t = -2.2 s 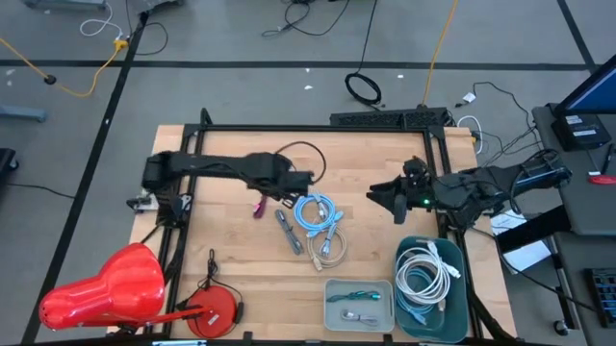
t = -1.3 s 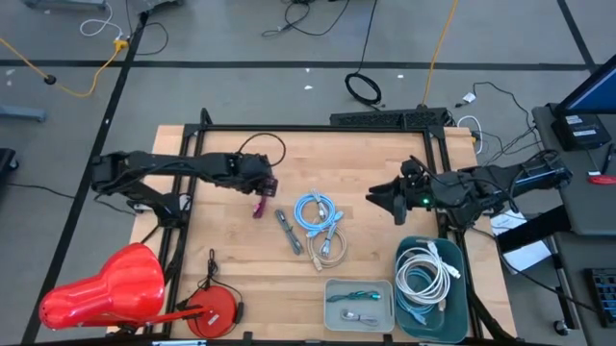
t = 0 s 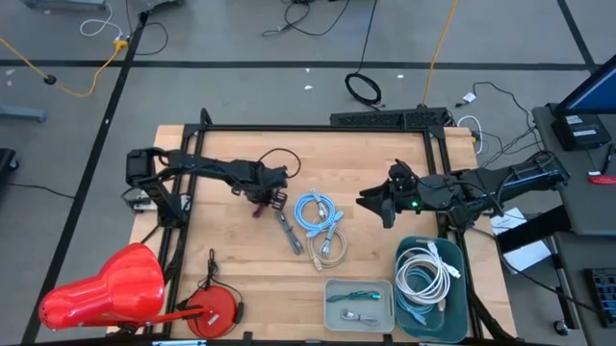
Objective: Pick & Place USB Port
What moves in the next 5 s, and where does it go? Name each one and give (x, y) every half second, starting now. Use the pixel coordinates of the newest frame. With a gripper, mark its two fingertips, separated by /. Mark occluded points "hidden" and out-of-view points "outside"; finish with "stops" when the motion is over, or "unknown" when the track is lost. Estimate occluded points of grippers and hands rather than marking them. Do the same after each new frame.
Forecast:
maroon bundled cable: (264, 197) (312, 220) (336, 251) (342, 272) (351, 290) (359, 300) (357, 307) stops
robot's left gripper: (264, 202)/(265, 202) (305, 228)/(306, 229) (331, 259)/(331, 260) (335, 275)/(335, 275) (347, 293)/(347, 293) (352, 302)/(351, 304) (355, 293)/(355, 298) (345, 251)/(347, 257) (303, 193)/(308, 198) (294, 184)/(299, 188) (295, 190)/(300, 195)
robot's right gripper: (356, 200)/(359, 194) (371, 198)/(374, 192) (399, 182)/(403, 177) (396, 184)/(401, 178) (387, 188)/(393, 182) (385, 189)/(392, 183) (385, 189)/(392, 184) (385, 199)/(390, 194) (378, 205)/(384, 198) (373, 207)/(378, 201) (373, 208)/(378, 201)

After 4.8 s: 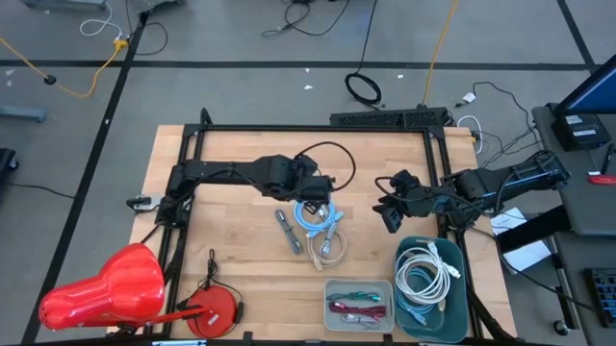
small silver bundled cable: (319, 205) (319, 205) (319, 205) (319, 205) (319, 205) hidden hidden hidden hidden hidden (344, 205)
robot's left gripper: (294, 181)/(299, 185) (294, 206)/(298, 211) (277, 199)/(281, 201) (270, 187)/(274, 189) (265, 189)/(269, 193) (264, 192)/(268, 196) stops
robot's right gripper: (373, 207)/(378, 201) (370, 208)/(375, 200) (360, 195)/(366, 189) (341, 198)/(348, 194) (322, 203)/(332, 197) (313, 205)/(324, 198) (313, 208)/(321, 203) (312, 214)/(320, 209) (317, 212)/(318, 212) (312, 196)/(313, 196) (349, 245)/(349, 245)

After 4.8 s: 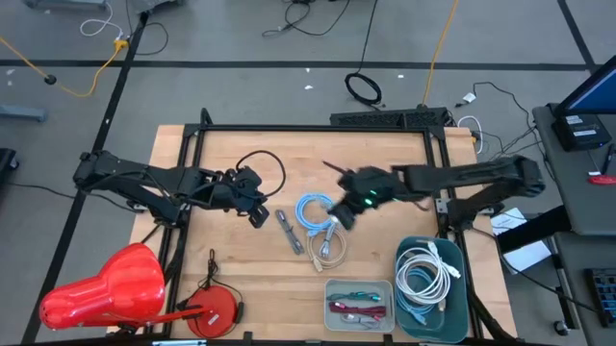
small silver bundled cable: (344, 205) hidden hidden hidden hidden hidden hidden (359, 304) stops
robot's left gripper: (263, 195)/(267, 199) (264, 199)/(268, 203) (262, 211)/(267, 215) (260, 220)/(264, 223) (260, 220)/(264, 223) (260, 220)/(264, 223) (261, 217)/(265, 220) (261, 214)/(265, 218) (263, 211)/(266, 216) (263, 210)/(266, 215) (264, 204)/(267, 209)
robot's right gripper: (327, 211)/(327, 210) (376, 301)/(376, 300) (371, 313)/(371, 312) (363, 304)/(363, 303) (363, 304)/(363, 302) (365, 309)/(365, 303) (348, 313)/(348, 302) (325, 228)/(330, 220) (329, 226)/(335, 218) (328, 237)/(334, 230) (329, 243)/(336, 236)

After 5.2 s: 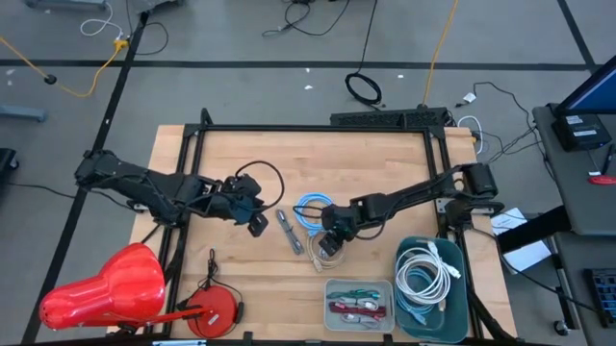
gray-blue bundled cable: (328, 240) hidden hidden (321, 237) (324, 235) (342, 233) (373, 277) (366, 292) (362, 298) stops
light blue coiled cable: (316, 213) (316, 213) (314, 212) (312, 211) (299, 217) stops
robot's left gripper: (264, 203)/(267, 207) (264, 203)/(267, 208) (264, 204)/(267, 209) (262, 206)/(265, 210) (262, 205)/(265, 210) (260, 205)/(263, 210) (259, 201)/(263, 206) (253, 201)/(256, 206) (253, 201)/(256, 206) (273, 194)/(276, 198) (292, 221)/(294, 225)
robot's right gripper: (327, 245)/(334, 238) (321, 244)/(328, 238) (320, 239)/(327, 234) (321, 241)/(327, 237) (316, 236)/(317, 235) (334, 232)/(335, 231) (370, 282)/(369, 281) (371, 298)/(370, 297) (370, 304)/(368, 299) (361, 291)/(359, 280) (378, 258)/(379, 247)

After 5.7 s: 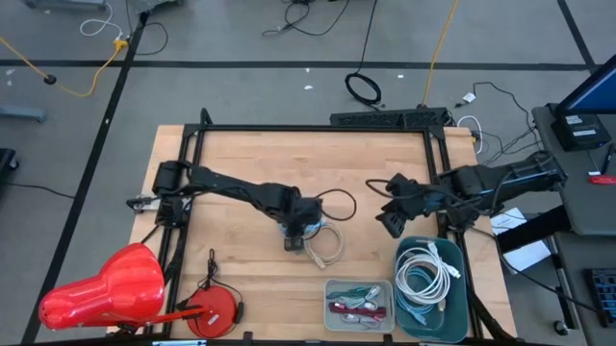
light blue coiled cable: (299, 217) (306, 204) (313, 190) (328, 179) (348, 171) (364, 173) (377, 175) (377, 178) (378, 192) (394, 261) (402, 282)
robot's left gripper: (300, 225)/(300, 232) (296, 226)/(298, 237) (309, 215)/(310, 217) (351, 198)/(352, 200) (343, 196)/(339, 199) (364, 193)/(360, 195) (377, 191)/(374, 193) (377, 191)/(374, 193) (372, 206)/(361, 213) (313, 173)/(306, 186) (298, 201)/(291, 216)
robot's right gripper: (376, 218)/(382, 210) (376, 219)/(380, 210) (360, 219)/(364, 211) (362, 206)/(359, 201) (407, 177)/(390, 175) (404, 180)/(376, 177) (400, 180)/(373, 179) (386, 181)/(378, 181) (389, 196)/(389, 196) (405, 264)/(404, 264) (408, 272)/(408, 272)

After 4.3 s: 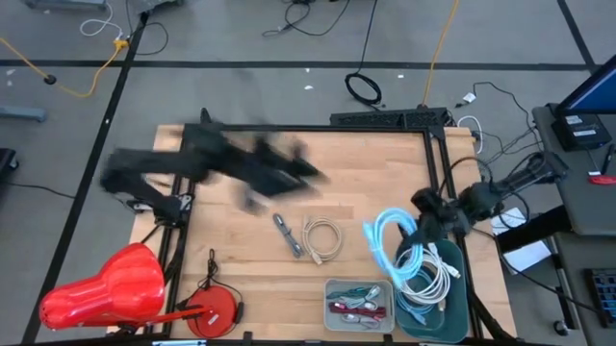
light blue coiled cable: (393, 245) (396, 280) (409, 282) (421, 282) (420, 285) (420, 296) stops
robot's left gripper: (333, 183)/(324, 195) (288, 180)/(278, 194) (299, 211)/(294, 226) (299, 214)/(295, 230) (300, 214)/(296, 229) (300, 213)/(296, 229) (272, 191)/(280, 201) (306, 226)/(311, 235) (301, 235)/(307, 244) (300, 233)/(310, 238) (302, 239)/(311, 245)
robot's right gripper: (403, 236)/(402, 236) (409, 281)/(409, 281) (431, 269)/(432, 269) (435, 278)/(435, 278) (438, 281)/(444, 277) (445, 262)/(455, 257) (415, 223)/(424, 219) (398, 205)/(408, 201) (387, 208)/(397, 203) (374, 209)/(383, 203) (371, 212)/(380, 206)

